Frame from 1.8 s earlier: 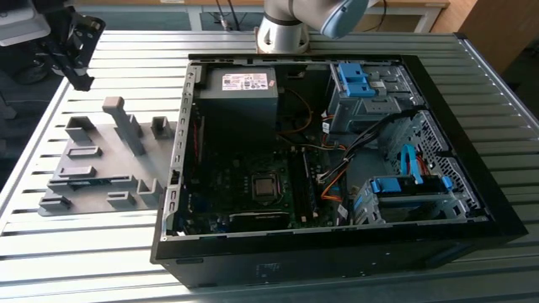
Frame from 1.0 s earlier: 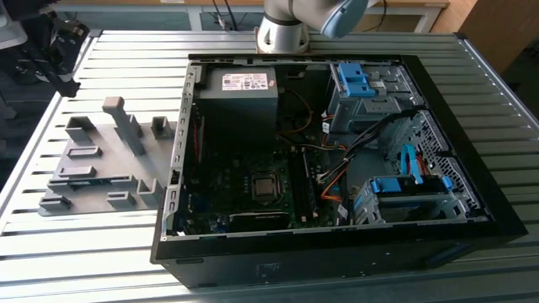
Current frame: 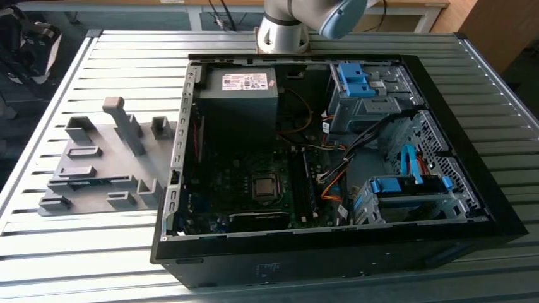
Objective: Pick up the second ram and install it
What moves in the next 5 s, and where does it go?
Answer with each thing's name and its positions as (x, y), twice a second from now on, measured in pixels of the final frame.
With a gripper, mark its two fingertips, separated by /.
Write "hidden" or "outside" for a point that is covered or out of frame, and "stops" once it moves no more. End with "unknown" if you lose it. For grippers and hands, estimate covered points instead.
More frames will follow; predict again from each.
gripper: (55, 102)/(54, 102) (45, 103)/(44, 103) (34, 104)/(34, 104) (29, 104)/(29, 104) stops

